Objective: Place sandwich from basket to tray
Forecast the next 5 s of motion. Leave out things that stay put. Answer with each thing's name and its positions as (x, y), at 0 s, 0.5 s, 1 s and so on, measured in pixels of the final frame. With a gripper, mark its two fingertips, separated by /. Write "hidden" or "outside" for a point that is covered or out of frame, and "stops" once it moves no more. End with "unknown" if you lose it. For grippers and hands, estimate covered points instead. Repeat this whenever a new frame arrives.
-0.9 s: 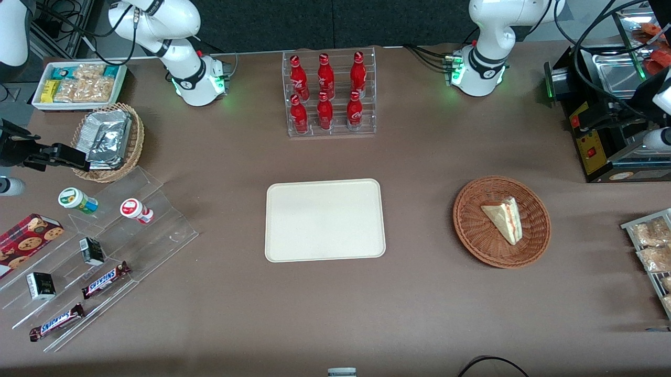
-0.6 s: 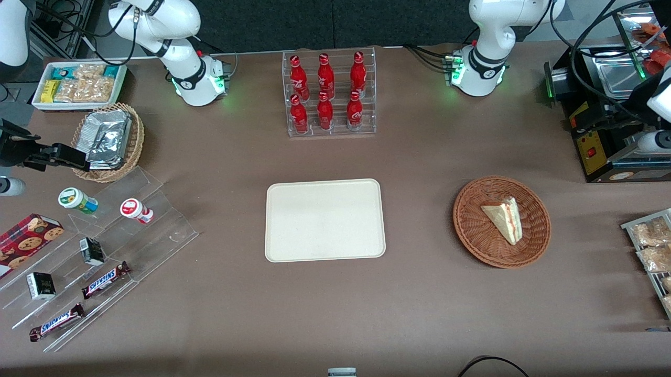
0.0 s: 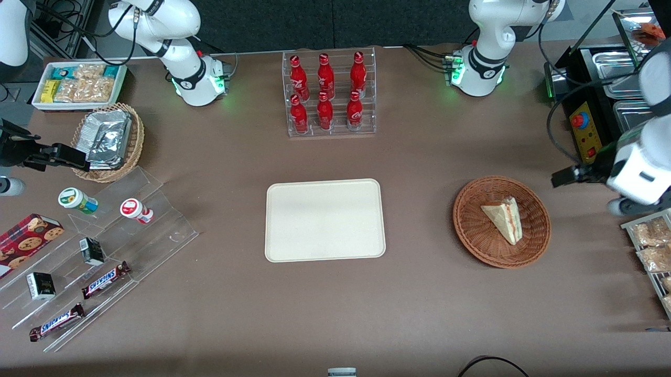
wrapped triangular sandwich: (505, 220) (505, 220) (505, 220) (505, 220) (505, 220) (506, 220) (508, 222) (458, 222) (407, 222) (354, 230) (339, 221)
gripper: (555, 182)/(593, 174) (527, 211)/(554, 195) (505, 217)/(528, 201) (499, 214)/(521, 199) (494, 213)/(516, 198) (497, 208)/(507, 201) (503, 208)/(508, 205) (499, 196)/(503, 194) (399, 196)/(403, 194) (347, 211)/(352, 210) (337, 205)/(342, 204)

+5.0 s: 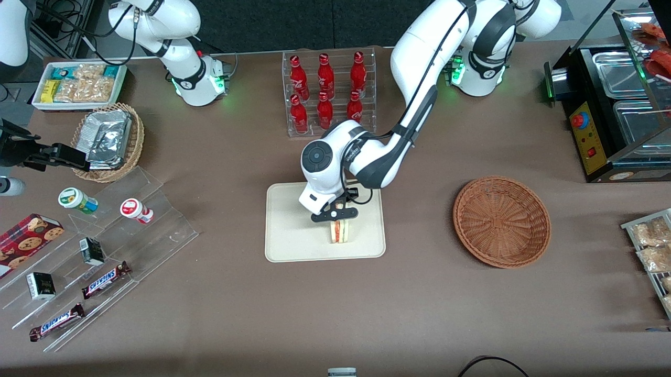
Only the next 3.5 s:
gripper: (337, 205)/(342, 204) (335, 204)/(344, 203) (344, 207)/(374, 197) (418, 202)/(453, 184) (511, 182)/(552, 167) (568, 136)/(613, 131) (586, 110)/(629, 108) unknown

